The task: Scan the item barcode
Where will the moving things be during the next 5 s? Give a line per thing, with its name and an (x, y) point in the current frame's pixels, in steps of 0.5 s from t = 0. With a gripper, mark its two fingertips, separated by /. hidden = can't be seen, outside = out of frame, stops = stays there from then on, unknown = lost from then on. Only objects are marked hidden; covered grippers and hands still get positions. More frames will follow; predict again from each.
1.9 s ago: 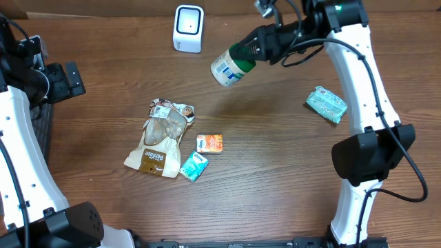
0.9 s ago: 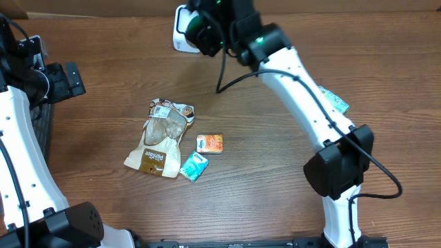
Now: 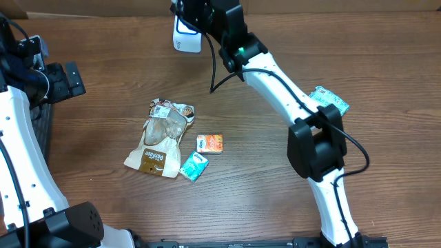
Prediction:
white jar with green lid: hidden hidden (195, 6) (195, 4) (212, 19) (257, 80) (293, 92) (305, 86) (306, 86) (306, 86) hidden
robot's right gripper: (182, 3)/outside (185, 24)/(189, 7) (189, 20)/(191, 4) (189, 23)/(193, 6) (205, 26)/(221, 7) (249, 90)/(265, 82) (289, 79)/(306, 75) (296, 80)/(318, 76) (295, 65)/(326, 60) (268, 58)/(290, 52) (227, 94)/(249, 92)

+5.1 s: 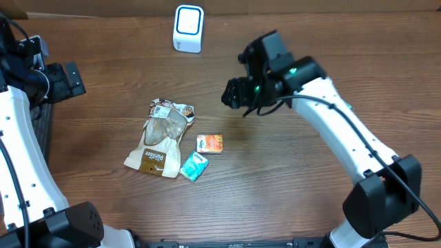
small orange tissue pack: (209, 143) (209, 143) hidden hidden (210, 143) (212, 142) (220, 137) (234, 130) (235, 131) (234, 133) (224, 127)
robot's right gripper: (226, 101)/(245, 99) (219, 124)/(231, 123) (195, 148)/(205, 147) (206, 144)/(219, 145) (219, 127)/(231, 129) (215, 141)/(219, 142) (224, 121)/(225, 121) (233, 126)/(250, 107) (229, 129)/(247, 129) (228, 136)/(242, 140) (228, 134)/(228, 134)

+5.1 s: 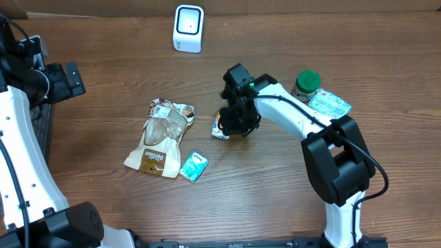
small orange tissue pack: (222, 126) (225, 124) (225, 124) (225, 124) (225, 123) (224, 119) (224, 111) (222, 88) (256, 60) (252, 62) (232, 65)
robot's right gripper: (227, 133)/(227, 133) (228, 127)/(246, 116) (242, 111)/(252, 111) (234, 124)/(243, 125) (233, 127)/(238, 128) (233, 131)/(233, 131) (236, 118)/(236, 118) (232, 96)/(232, 96) (264, 76)/(264, 76) (257, 86)/(257, 86) (230, 49)/(230, 49)

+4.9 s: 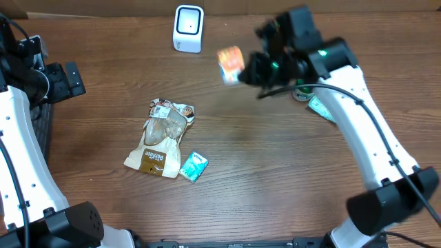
small orange tissue pack: (232, 65) hidden hidden hidden hidden (243, 21) (274, 85) (291, 106) (295, 114) stops
robot's right gripper: (239, 69)/(239, 69) (210, 3)/(210, 3) (203, 13)/(203, 12) (201, 20)/(201, 20) (212, 10)/(212, 10) (263, 45)/(263, 45) (293, 110)/(293, 110) (298, 113)/(298, 113) (291, 116)/(313, 119) (269, 86)/(289, 87) (230, 111)/(251, 108)

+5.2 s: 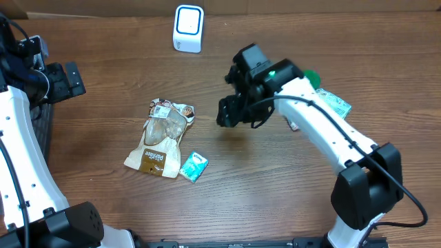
small teal tissue pack: (194, 167) (194, 167) (194, 167) (194, 167) (193, 167) (204, 154) (215, 142) (224, 132) (224, 132) (224, 130) (229, 120)
robot's right gripper: (221, 122)/(241, 118) (208, 143)/(221, 142) (200, 155)/(210, 154) (196, 159)/(204, 157) (202, 161)/(202, 161) (224, 126)/(224, 126) (223, 132)/(238, 134) (227, 112)/(238, 103) (227, 127)/(235, 117) (231, 126)/(231, 125) (242, 111)/(242, 111)

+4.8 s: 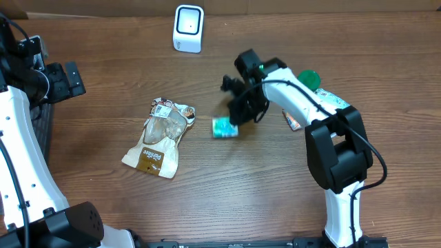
small teal tissue pack: (225, 127) (236, 110) (234, 111) (229, 108) (219, 100) (233, 70) (251, 53) (235, 33) (220, 20) (206, 15) (191, 10)
robot's right gripper: (234, 120)/(234, 120) (241, 115)/(249, 119) (242, 105)/(253, 104) (239, 118)/(245, 116) (229, 120)/(229, 120) (246, 76)/(246, 76) (259, 71)/(259, 71) (249, 83)/(249, 83) outside (203, 13)/(203, 12) (202, 15)/(202, 15)

